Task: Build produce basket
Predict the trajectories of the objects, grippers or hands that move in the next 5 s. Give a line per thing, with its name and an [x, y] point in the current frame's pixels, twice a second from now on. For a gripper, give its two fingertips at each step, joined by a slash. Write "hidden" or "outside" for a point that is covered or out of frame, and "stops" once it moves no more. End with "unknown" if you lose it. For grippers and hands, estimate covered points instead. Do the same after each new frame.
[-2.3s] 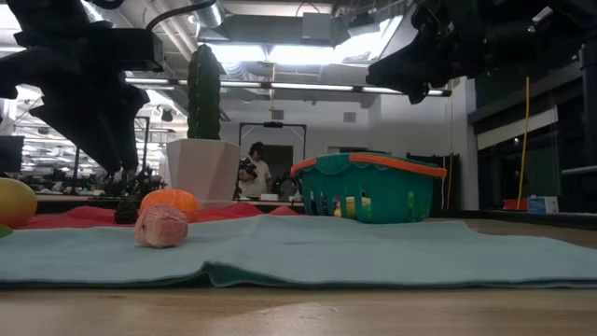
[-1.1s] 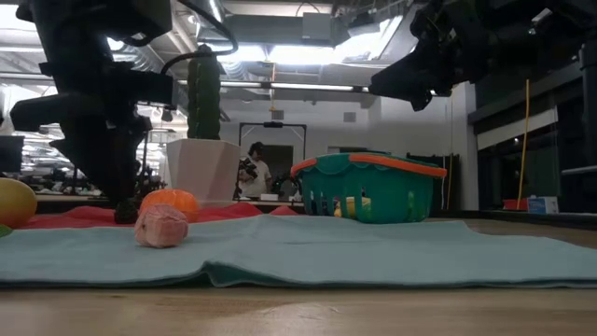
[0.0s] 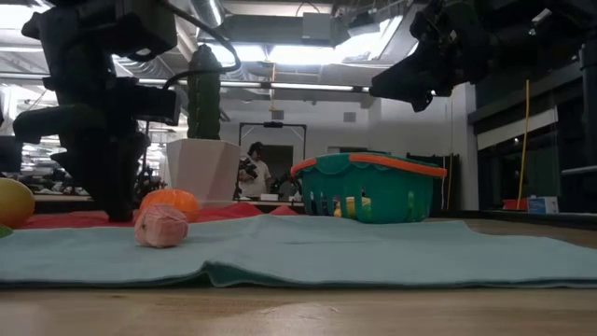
robot's left gripper: [127, 213]/[118, 216] [125, 213]/[116, 216] [125, 213]/[118, 216] [124, 213]/[120, 215] [127, 211]/[123, 212] [133, 182]/[133, 182] [134, 182]/[132, 182] [139, 181]/[133, 181] [141, 181]/[132, 181] [130, 206]/[119, 211] [130, 212]/[119, 217]
robot's right gripper: [372, 83]/[369, 91] [372, 83]/[369, 91] [371, 83]/[369, 91] [371, 83]/[369, 91] [371, 83]/[369, 91] [371, 83]/[369, 91] [371, 83]/[369, 91] [371, 83]/[369, 91] [370, 97]/[367, 105] stops

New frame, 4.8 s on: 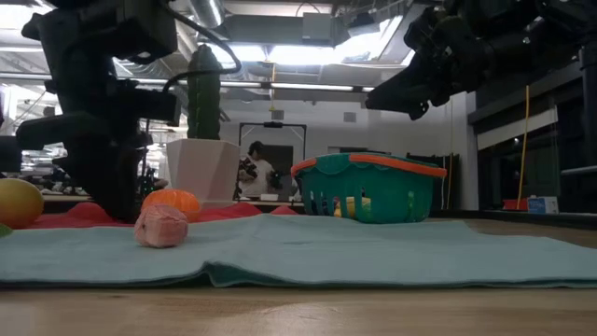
dark toy blackberry: [132, 212] [132, 212] [132, 212] [131, 212] [130, 212] [130, 212] [131, 212] [129, 212] [133, 191] [142, 135] [144, 92]
robot's left gripper: [131, 212]/[120, 217] [134, 211]/[124, 216] [134, 218]/[124, 224] [129, 220]/[119, 225] [130, 216]/[120, 220] [134, 216]/[125, 220] [133, 217]/[129, 218] [132, 217]/[128, 218] [133, 199]/[130, 199] [138, 140]/[134, 138] [144, 94]/[140, 90]

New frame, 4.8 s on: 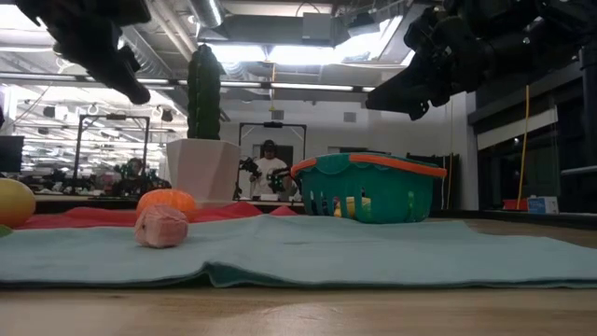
dark toy blackberry: [139, 94] [150, 89] [162, 83] [182, 80] [237, 86] [298, 92] [344, 105] [349, 113] [350, 113] [355, 123] [365, 140]
robot's left gripper: [140, 99]/[137, 96] [148, 88]/[143, 83] [153, 76]/[146, 71] [184, 81]/[181, 77] [228, 86]/[226, 82] [305, 94]/[306, 92] [348, 106]/[350, 104] [350, 116]/[353, 114] [350, 113]/[352, 112] [348, 115]/[351, 113] [365, 141]/[367, 141]
robot's right gripper: [368, 98]/[365, 105] [365, 90]/[362, 97] [401, 74]/[393, 85] [391, 92]/[387, 101] [393, 99]/[390, 107] [409, 79]/[404, 88] [415, 87]/[410, 96] [415, 91]/[411, 101] [416, 94]/[411, 103] [416, 95]/[411, 104] [417, 102]/[413, 111]

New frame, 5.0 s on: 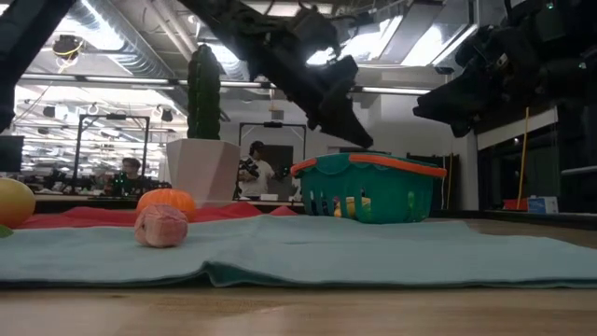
dark toy blackberry: [365, 140] [367, 154] hidden hidden hidden hidden hidden hidden hidden hidden hidden
robot's left gripper: [365, 141]/[367, 141] [370, 166]/[372, 165] [368, 165]/[374, 164] [358, 135]/[363, 133] [330, 106]/[333, 101] [249, 87]/[249, 81] [185, 81]/[175, 73] [167, 89]/[154, 83] [172, 94]/[152, 85] [173, 94]/[152, 83] [173, 106]/[150, 93]
robot's right gripper: [417, 102]/[413, 111] [418, 104]/[413, 112] [418, 105]/[413, 113] [419, 108]/[414, 116] [420, 106]/[414, 113] [397, 88]/[392, 97] [342, 82]/[339, 91] [328, 82]/[326, 92] [331, 95]/[329, 103] [331, 95]/[329, 103] [334, 104]/[333, 113]

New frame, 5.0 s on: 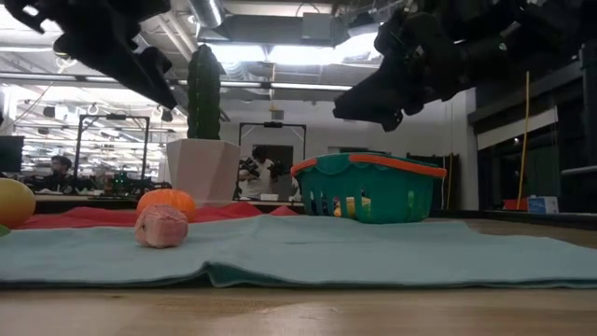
robot's left gripper: [173, 106]/[150, 93] [185, 145]/[161, 135] [176, 180]/[152, 175] [174, 194]/[148, 191] [174, 201]/[148, 199] [175, 202]/[150, 200] [173, 212]/[148, 209] [172, 214]/[147, 211] stops
robot's right gripper: [334, 104]/[333, 113] [385, 86]/[379, 96] [397, 87]/[390, 98] stops

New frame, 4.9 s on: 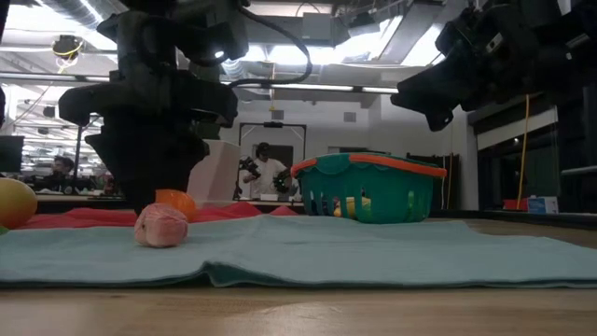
orange toy tangerine: [166, 207] [167, 207] [168, 207] [169, 207] [170, 207] [169, 184] [191, 111] [222, 84] [249, 75] [256, 83] [256, 87]
robot's left gripper: [174, 216]/[146, 216] [180, 214]/[154, 214] [176, 217]/[153, 217] [174, 220]/[152, 220] [173, 220]/[154, 220] [175, 203]/[155, 200] [199, 120]/[182, 109] [256, 89]/[245, 72] [265, 94]/[253, 74] [273, 101]/[257, 81] [272, 103]/[254, 81]
robot's right gripper: [397, 89]/[390, 100] [397, 89]/[390, 100] [398, 92]/[391, 103] [398, 93]/[391, 104] [398, 94]/[391, 105] [398, 94]/[391, 105] [399, 99]/[393, 110] [394, 85]/[387, 92] [380, 79]/[374, 84] [339, 85]/[332, 87] [302, 77]/[290, 74]

